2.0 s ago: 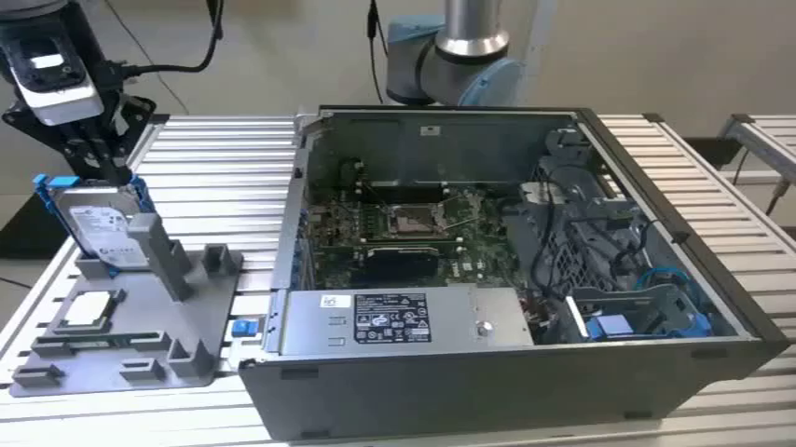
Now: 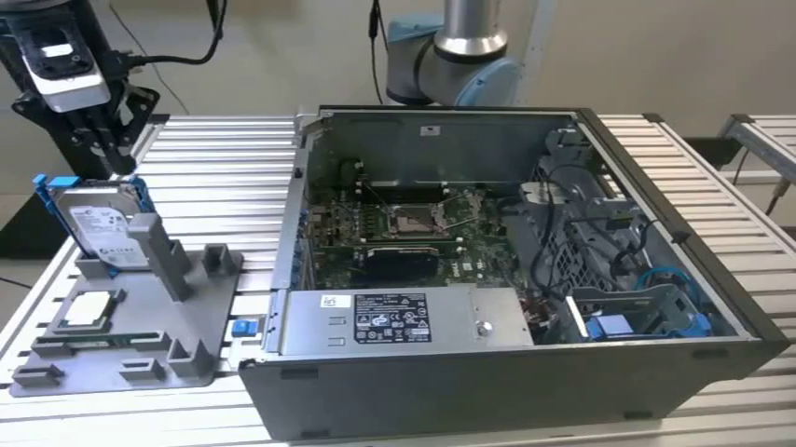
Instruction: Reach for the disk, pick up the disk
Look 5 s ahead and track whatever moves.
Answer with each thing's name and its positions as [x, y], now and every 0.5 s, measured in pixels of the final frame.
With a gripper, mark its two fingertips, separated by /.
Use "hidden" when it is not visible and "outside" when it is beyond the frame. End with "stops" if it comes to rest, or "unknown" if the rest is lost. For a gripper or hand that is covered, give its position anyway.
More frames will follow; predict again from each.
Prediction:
gripper: [128, 169]/[128, 169] [109, 167]/[109, 167] [89, 166]/[89, 166] [69, 166]/[69, 166] [61, 166]/[61, 166] stops

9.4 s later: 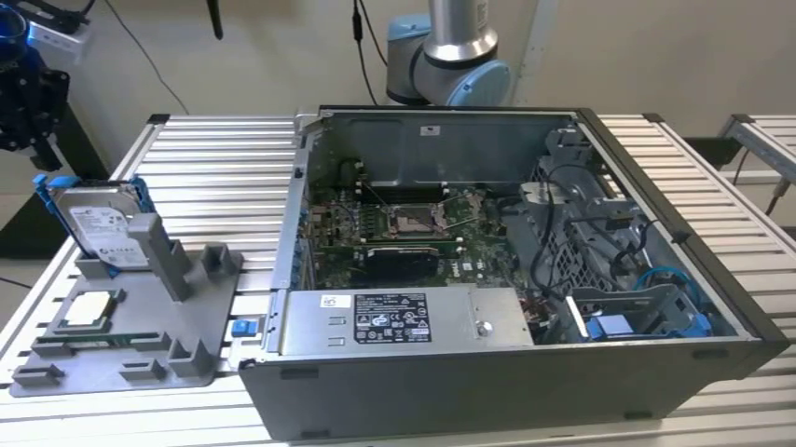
gripper: [53, 168]/[53, 168] [53, 169]/[53, 169] [52, 169]/[52, 169] [52, 169]/[52, 169] [52, 170]/[52, 170] [53, 170]/[53, 170] [54, 171]/[54, 171] [56, 173]/[56, 173] [69, 143]/[30, 189] [73, 148]/[35, 194] [77, 154]/[40, 200]

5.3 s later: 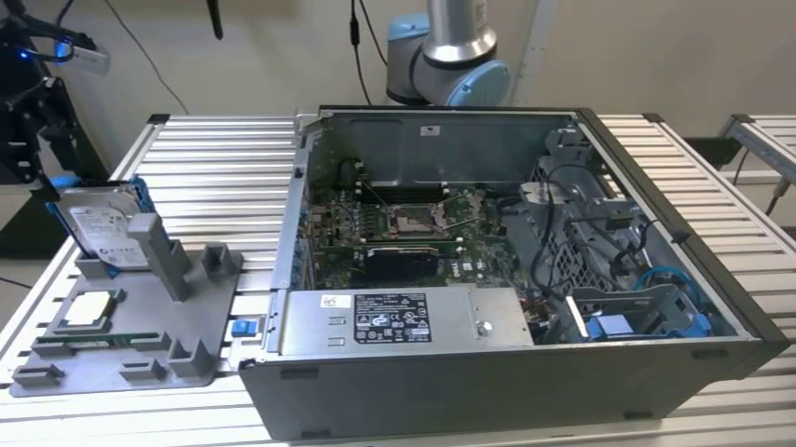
gripper: [79, 158]/[44, 204] [83, 163]/[49, 209] [87, 169]/[54, 215] [91, 174]/[59, 221] [94, 180]/[63, 226] [98, 185]/[68, 231] [101, 189]/[72, 235] [93, 218]/[93, 218] stops

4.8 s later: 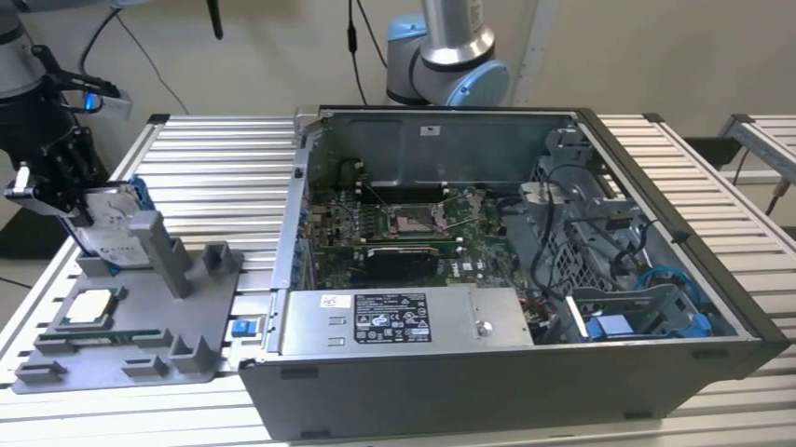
hard disk in blue caddy: [108, 223] [108, 222] [107, 220] [105, 217] [101, 211] [97, 206] [94, 200] [90, 195] [87, 189] [84, 183] [80, 173]
gripper: [93, 218]/[93, 218] [92, 217]/[92, 217] [90, 214]/[90, 214] [87, 210]/[87, 210] [83, 204]/[83, 204] [79, 198]/[79, 198] [76, 193]/[76, 193] [73, 189]/[73, 189] [68, 182]/[68, 182] [62, 173]/[62, 173] [56, 164]/[56, 164]

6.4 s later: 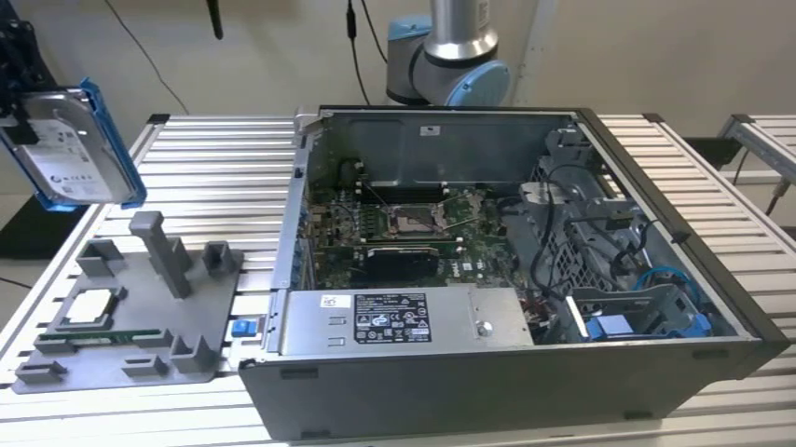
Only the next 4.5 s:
hard disk in blue caddy: [68, 147] [65, 138] [60, 127] [55, 118] [46, 102] [37, 84] [31, 71] stops
gripper: [37, 135]/[37, 135] [31, 127]/[31, 127] [24, 116]/[24, 116] [17, 105]/[17, 105] [5, 88]/[5, 88] outside outside stops

